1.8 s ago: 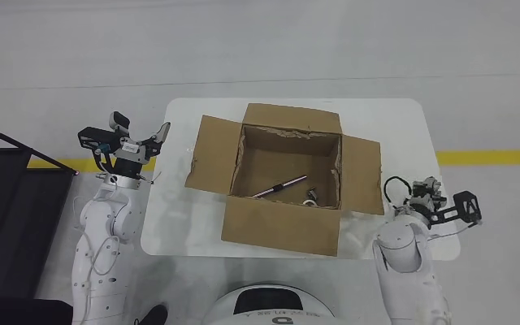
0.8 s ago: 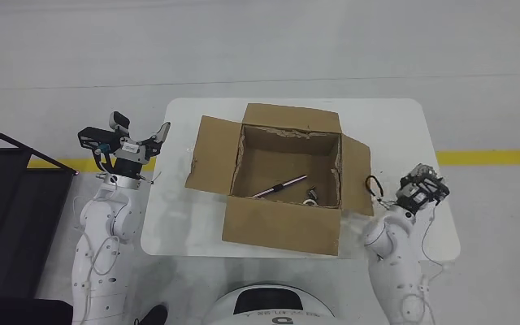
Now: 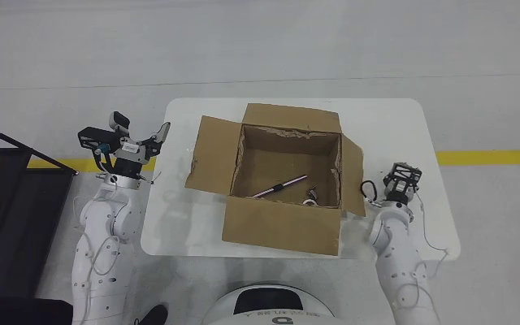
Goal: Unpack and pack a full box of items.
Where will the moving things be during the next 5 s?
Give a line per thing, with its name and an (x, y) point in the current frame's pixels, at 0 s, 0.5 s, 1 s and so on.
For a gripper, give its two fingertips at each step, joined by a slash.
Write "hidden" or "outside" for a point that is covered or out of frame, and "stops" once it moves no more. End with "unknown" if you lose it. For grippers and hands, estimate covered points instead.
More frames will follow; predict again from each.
robot's right gripper: (395, 162)/(414, 168) (391, 163)/(416, 171) (391, 162)/(438, 180) (412, 169)/(452, 193) (352, 179)/(382, 174) (288, 208)/(323, 182) (261, 195)/(303, 171) (252, 183)/(286, 169) (275, 188)/(312, 177) (281, 188)/(324, 178) (293, 197)/(324, 189)

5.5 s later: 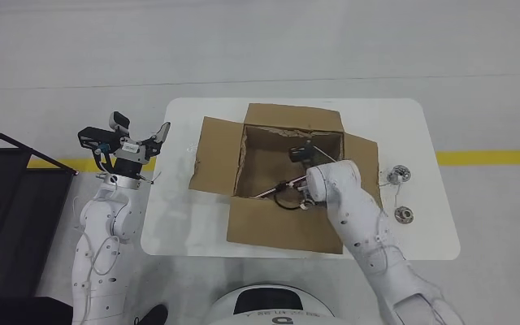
small metal fitting: hidden (330, 183) (367, 182) (401, 187) (415, 193) (414, 193) (408, 190) stops
robot's right gripper: (305, 188)/(310, 187) (313, 175)/(318, 174) (318, 188)/(322, 186) (422, 183)/(422, 186) (417, 186)/(419, 189) (407, 187)/(409, 190) (401, 185)/(411, 199) (443, 183)/(435, 202) (450, 183)/(436, 199) (421, 195)/(419, 196) (369, 176)/(380, 173)

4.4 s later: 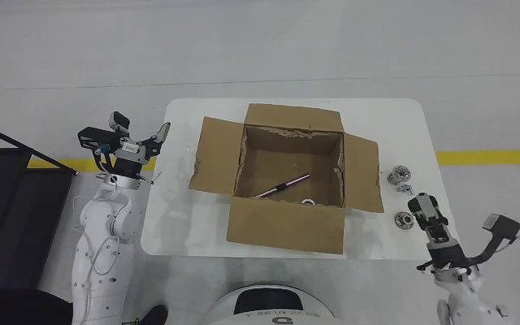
robot's right gripper: (422, 195)/(420, 196) (399, 179)/(399, 182) (294, 186)/(325, 172) (294, 185)/(325, 172) (245, 167)/(285, 161) (246, 166)/(290, 165) (263, 169)/(300, 183) (283, 171)/(295, 177) (293, 171)/(308, 179) (293, 170)/(301, 174) (302, 169)/(302, 169)

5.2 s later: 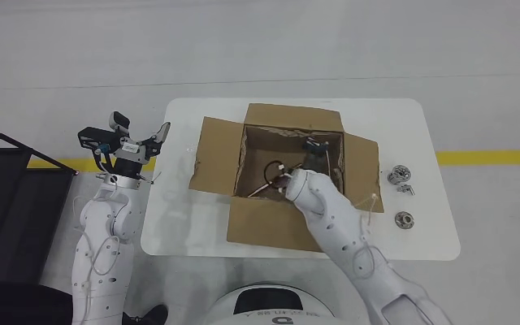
metal rod with black band: (274, 182) (277, 182) (280, 183) (284, 181) stops
robot's right gripper: (293, 169)/(306, 175) (285, 167)/(301, 174) (288, 168)/(300, 173) (305, 163)/(305, 163) (284, 168)/(302, 176) (278, 166)/(296, 172) (285, 169)/(299, 175) (293, 168)/(297, 170) (308, 170)/(309, 170) (278, 171)/(305, 178) (275, 172)/(294, 176)

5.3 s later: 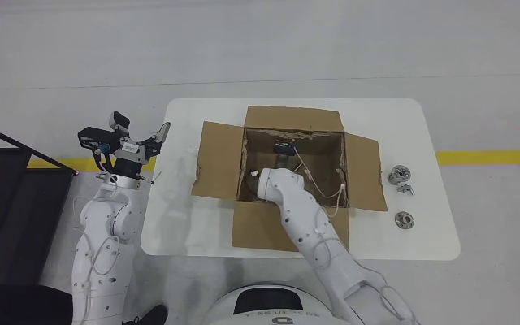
metal rod with black band: (285, 183) (309, 169) (333, 155) (354, 152) (415, 167) (439, 185) (419, 201) (405, 198) (402, 201) stops
robot's right gripper: (277, 174)/(294, 178) (289, 168)/(291, 168) (318, 143)/(320, 144) (372, 143)/(373, 144) (421, 148)/(422, 150) (442, 179)/(444, 180) (430, 191)/(432, 193) (415, 189)/(417, 190) (421, 195)/(424, 199) (426, 183)/(436, 201) (438, 169)/(446, 201)

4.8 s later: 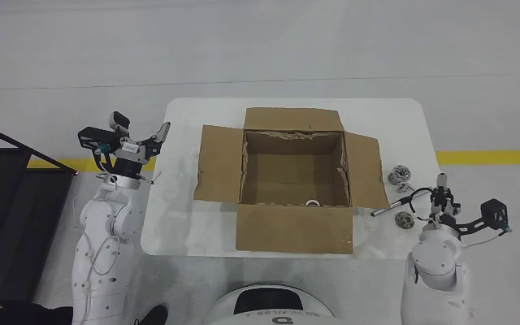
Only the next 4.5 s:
robot's right gripper: (442, 172)/(450, 202) (438, 169)/(446, 201) (438, 169)/(446, 201) (438, 169)/(446, 201) (439, 169)/(446, 199) (415, 154)/(421, 177) (364, 158)/(384, 172) (262, 175)/(304, 165) (275, 175)/(321, 171) (287, 187)/(332, 181)

